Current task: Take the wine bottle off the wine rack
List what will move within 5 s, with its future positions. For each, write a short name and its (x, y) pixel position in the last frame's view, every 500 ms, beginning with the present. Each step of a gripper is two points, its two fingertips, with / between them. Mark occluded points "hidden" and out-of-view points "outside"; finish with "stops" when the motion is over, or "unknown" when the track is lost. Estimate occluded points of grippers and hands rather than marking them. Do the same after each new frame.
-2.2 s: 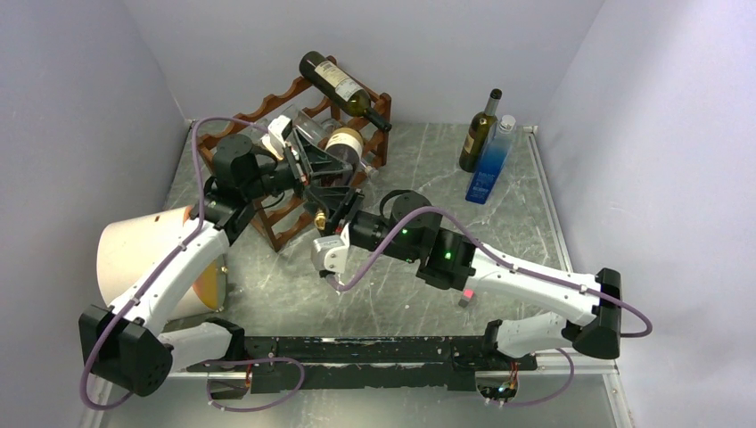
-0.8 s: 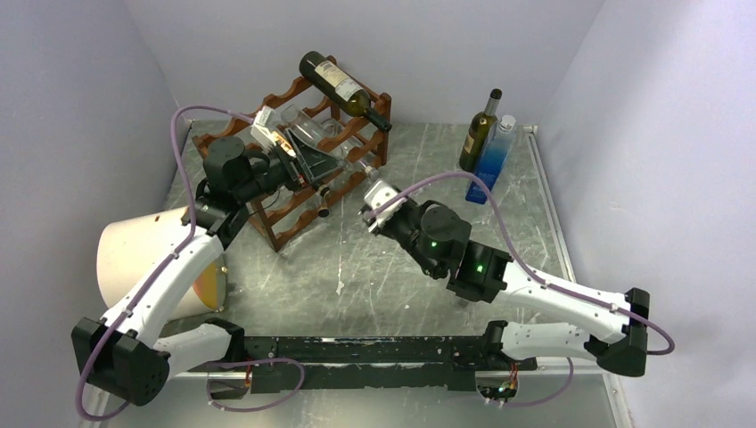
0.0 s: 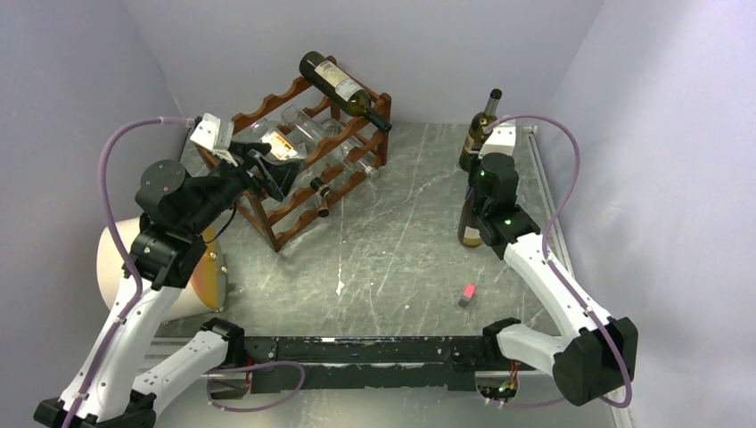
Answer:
brown bottle with gold cap: (476, 210) (492, 200) stops
dark green wine bottle with white label: (340, 87) (340, 87) (340, 87) (340, 87) (340, 87) (340, 87) (340, 87) (340, 87) (339, 87) (334, 93) (326, 103)
robot's left gripper: (270, 145)/(302, 159) (257, 155)/(291, 168) (252, 157)/(286, 168) (261, 146)/(293, 153) (287, 136)/(311, 127) (314, 111)/(329, 89) (324, 100)/(336, 77) (339, 99)/(349, 77) (344, 95)/(351, 76) (338, 84)/(343, 64) (334, 98)/(334, 82)
robot's right gripper: (482, 157)/(494, 158) (511, 152)/(521, 155) (509, 150)/(528, 156) (503, 132)/(544, 141) (479, 157)/(514, 159) (485, 178)/(523, 176) (489, 180)/(529, 180) (487, 180)/(527, 181) (485, 180)/(525, 180) (480, 180)/(519, 179) (467, 173)/(504, 167)

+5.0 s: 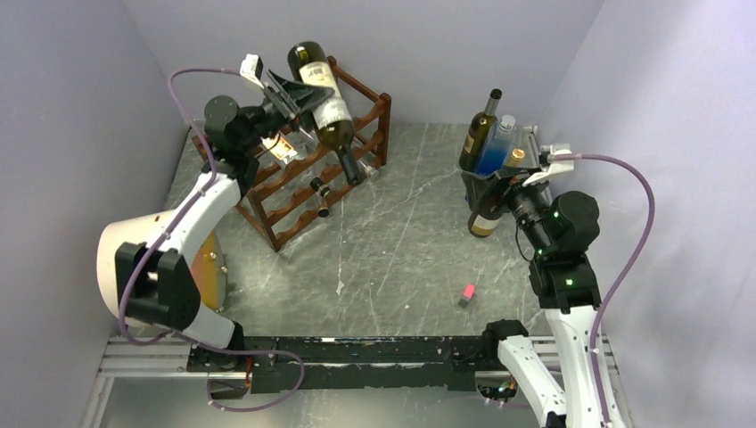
dark green wine bottle with white label: (325, 104) (328, 151) (325, 169) (337, 190) (340, 201) (350, 215) (380, 233) (411, 205) (418, 169) (430, 152) hidden
robot's left gripper: (334, 105)/(334, 90) (335, 151)/(341, 142) (330, 169)/(339, 164) (341, 199)/(352, 194) (344, 205)/(355, 201) (341, 209)/(356, 203) (326, 178)/(346, 180) (228, 135)/(267, 144) (214, 150)/(256, 153) (206, 147)/(249, 149) (203, 147)/(247, 149)
robot's right gripper: (464, 172)/(500, 166) (373, 189)/(400, 167) (347, 243)/(353, 196) (329, 278)/(310, 246) (322, 266)/(307, 253) (318, 263)/(313, 258) (344, 261)/(343, 251) (397, 171)/(406, 166) (417, 124)/(426, 123) (433, 114)/(443, 115) (440, 114)/(454, 116)

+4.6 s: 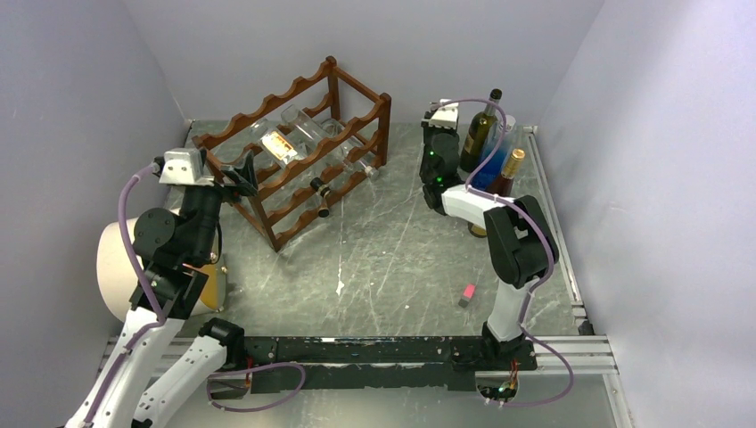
robot's left gripper: (206, 147)/(249, 149) (203, 147)/(247, 149) (203, 148)/(246, 149) (209, 149)/(251, 150) (229, 148)/(268, 149) (253, 133)/(289, 129) (259, 152)/(292, 143) (259, 173)/(292, 169) (269, 188)/(299, 184) (272, 193)/(301, 188) (266, 193)/(294, 185)
robot's right gripper: (439, 113)/(448, 114) (436, 112)/(459, 116) (430, 101)/(466, 107) (372, 169)/(411, 160) (336, 233)/(367, 221) (334, 234)/(364, 220) (328, 207)/(350, 200) (314, 202)/(332, 201) (309, 188)/(322, 188) (308, 190)/(317, 190) (311, 192)/(317, 192)

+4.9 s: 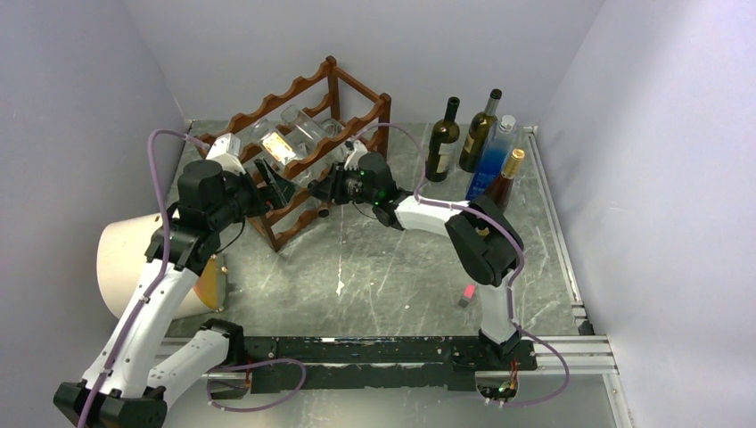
clear square bottle with black cap: (283, 151) (288, 158) (302, 171) (316, 183) (319, 186) (322, 190) (323, 192) (325, 193) (328, 197) (334, 209) (333, 229)
robot's left gripper: (267, 193)/(295, 185) (265, 192)/(291, 182) (265, 191)/(291, 180) (269, 192)/(296, 182) (305, 207)/(336, 195) (314, 202)/(342, 184) (316, 201)/(344, 183) (320, 202)/(342, 185) (324, 203)/(346, 187) (323, 217)/(345, 204) (323, 238)/(344, 228)
robot's right gripper: (310, 192)/(316, 191) (318, 192)/(324, 191) (334, 205)/(339, 204) (345, 216)/(351, 216) (345, 216)/(351, 215) (348, 219)/(354, 217) (350, 220)/(356, 218) (350, 226)/(356, 224) (351, 229)/(371, 220) (369, 231)/(392, 212) (336, 271)/(345, 231)

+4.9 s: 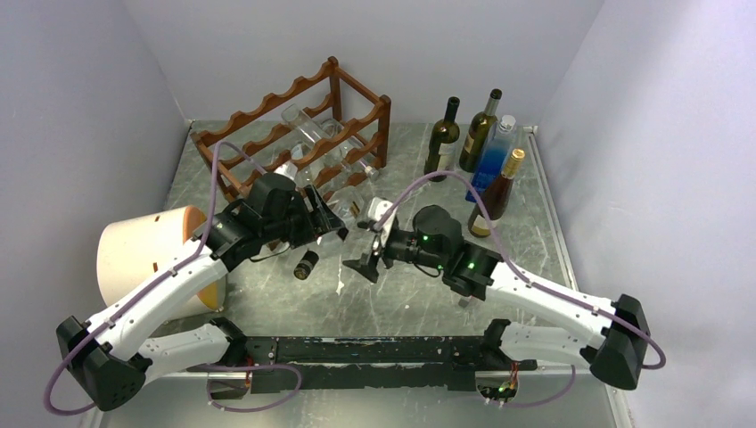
clear square bottle with black cap: (333, 227) (333, 239) (334, 245) (340, 262) hidden (414, 214) (427, 186) (433, 177) (435, 175) stops
robot's left gripper: (322, 234)/(343, 223) (325, 245)/(346, 235) (324, 252)/(345, 242) (318, 247)/(346, 234) (294, 204)/(323, 196) (270, 196)/(303, 188) (255, 193)/(290, 189) (247, 189)/(283, 188) (248, 191)/(284, 189) (254, 199)/(286, 195) (265, 209)/(292, 200)
robot's right gripper: (343, 261)/(357, 225) (307, 287)/(302, 251) (301, 271)/(298, 263) (314, 276)/(312, 266) (356, 237)/(362, 228) (411, 178)/(421, 174) (431, 142)/(441, 142) (437, 139)/(446, 140) (433, 141)/(452, 143) (423, 137)/(461, 139) (362, 173)/(398, 159)

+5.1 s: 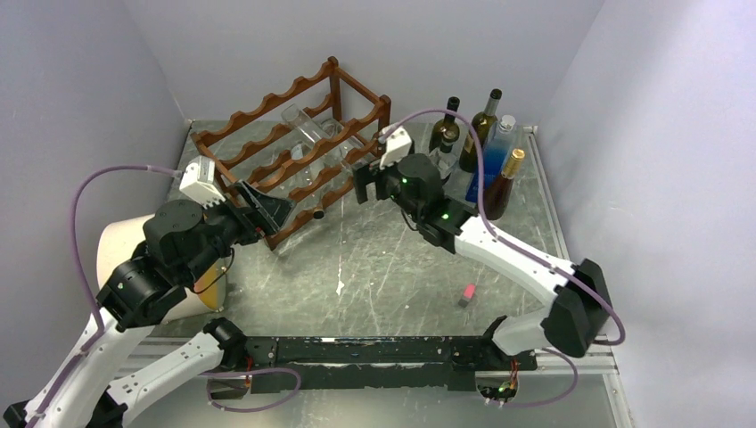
clear round glass bottle: (324, 140) (324, 140) (323, 139) (321, 138) (318, 136) (315, 134) (316, 136) (329, 148) (339, 156) (342, 162) (345, 165)
robot's left gripper: (266, 209)/(294, 200) (268, 211)/(296, 201) (268, 211)/(298, 203) (270, 210)/(302, 202) (277, 202)/(309, 195) (289, 197)/(321, 192) (290, 193)/(321, 185) (310, 190)/(339, 180) (329, 186)/(355, 172) (335, 175)/(362, 158) (339, 174)/(361, 159)
robot's right gripper: (352, 176)/(386, 160) (343, 168)/(359, 159) (332, 173)/(349, 162) (337, 176)/(347, 169) (336, 173)/(347, 165) (333, 167)/(339, 163) (332, 169)/(339, 165) (345, 176)/(353, 171) (358, 188)/(365, 184) (361, 193)/(369, 188) (365, 195)/(373, 189)

